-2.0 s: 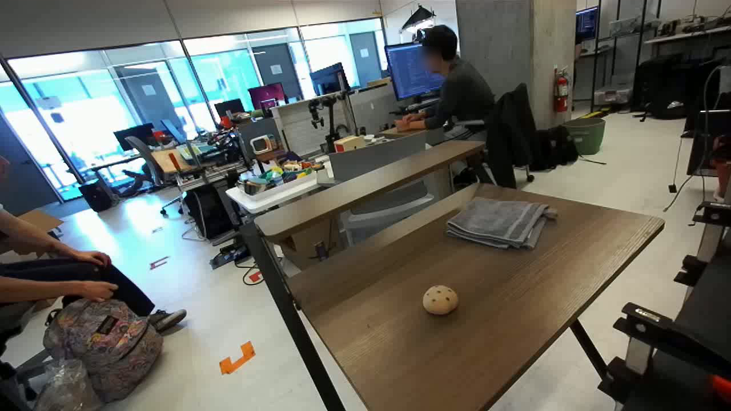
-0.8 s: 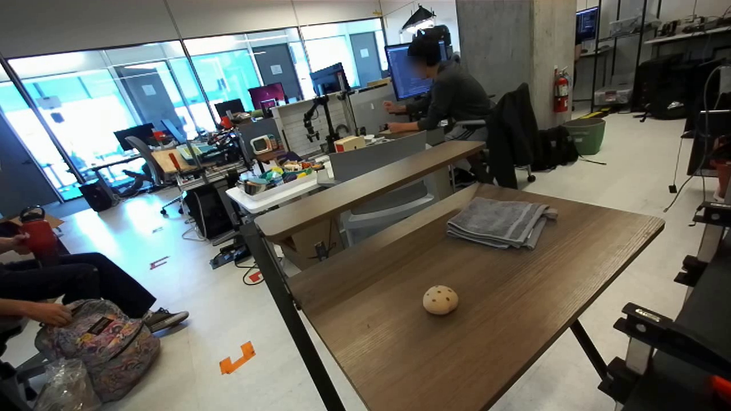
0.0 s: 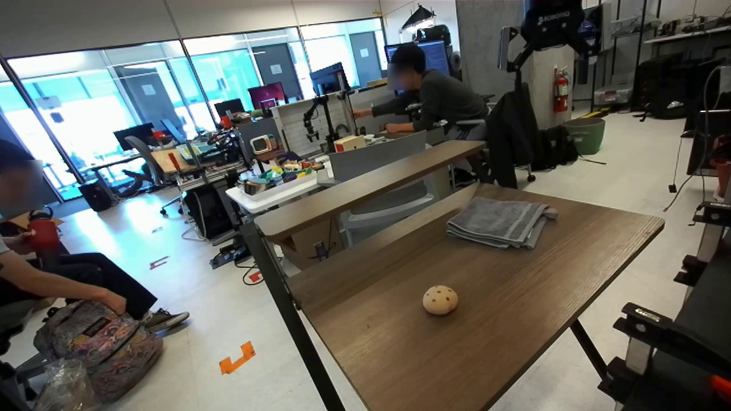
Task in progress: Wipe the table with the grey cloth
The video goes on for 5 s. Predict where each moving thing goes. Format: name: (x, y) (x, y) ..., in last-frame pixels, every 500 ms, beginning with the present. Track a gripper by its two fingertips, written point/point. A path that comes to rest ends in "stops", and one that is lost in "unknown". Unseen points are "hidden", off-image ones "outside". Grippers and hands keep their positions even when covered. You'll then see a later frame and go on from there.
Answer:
grey cloth: (500, 223) (500, 223) (500, 223) (500, 223) (499, 225) (502, 222) (517, 209) (525, 209) (532, 211) (529, 230) (520, 256)
gripper: (581, 84)/(522, 95) (568, 102)/(511, 111) (545, 195)/(497, 199) (529, 211)/(490, 208) (527, 222)/(488, 217) (529, 227)/(494, 222) (543, 217)/(516, 210) (553, 210)/(524, 208) (560, 211)/(523, 213) (557, 232)/(513, 239) (547, 254)/(500, 263)

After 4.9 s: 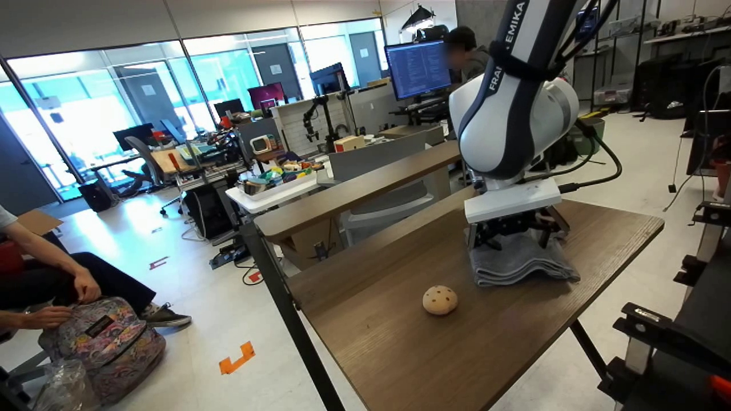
grey cloth: (521, 256) (513, 255) (506, 253) (506, 253) (461, 257) (413, 261) (393, 268) (385, 273) (407, 259) (467, 233) (502, 256)
gripper: (548, 253)/(501, 262) (542, 256)/(495, 262) (535, 251)/(488, 255) (535, 250)/(488, 254) (496, 243)/(456, 237) (444, 258)/(408, 248) (402, 267)/(365, 254) (402, 286)/(363, 274) (418, 276)/(380, 264) (490, 240)/(454, 233) (535, 248)/(490, 254)

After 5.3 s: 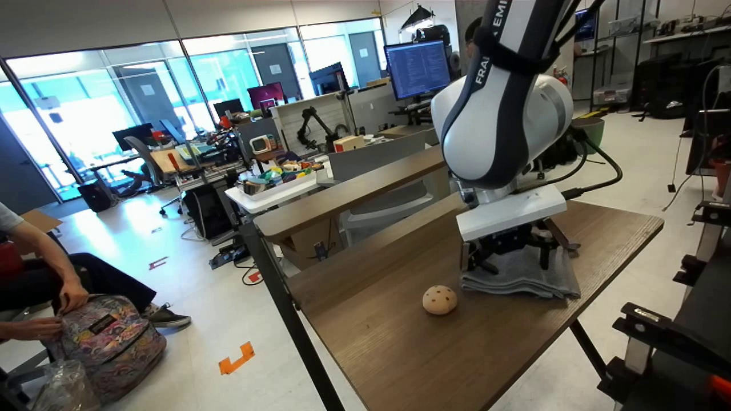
grey cloth: (521, 268) (579, 255) (565, 238) (547, 221) (529, 203) (462, 222) (408, 261) (361, 301) (361, 300) (380, 295) (380, 295)
gripper: (548, 271)/(497, 284) (605, 249)/(555, 273) (621, 221)/(572, 238) (587, 212)/(547, 215) (536, 218)/(506, 211) (468, 236)/(440, 222) (421, 273)/(383, 258) (378, 314)/(331, 304) (380, 310)/(334, 300) (407, 288)/(358, 283) (439, 240)/(386, 241)

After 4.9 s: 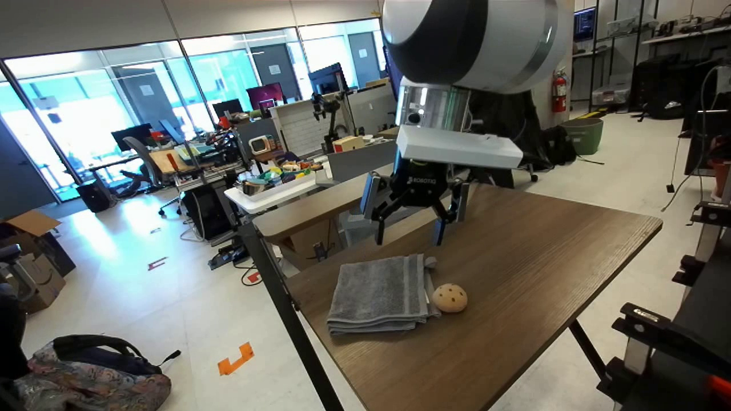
tan spotted plush ball: (450, 298) (450, 298) (449, 297) (450, 293) (452, 288) (451, 288) (451, 288) (453, 287) (460, 273) (477, 222) (483, 204)
gripper: (434, 243)/(381, 242) (481, 245)/(426, 258) (499, 288)/(446, 306) (496, 305)/(459, 316) (488, 288)/(436, 302) (471, 268)/(421, 277) (470, 267)/(421, 275) (478, 277)/(428, 285) (475, 288)/(443, 292) (477, 241)/(469, 241) (498, 191)/(493, 190)

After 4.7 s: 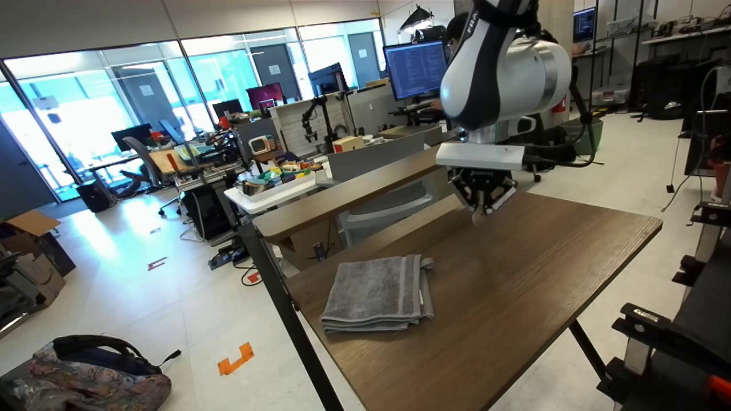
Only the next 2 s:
gripper: (485, 222)/(479, 221) (500, 182)/(495, 181) (503, 192)/(494, 187) (498, 194)/(472, 181) (499, 178)/(461, 162)

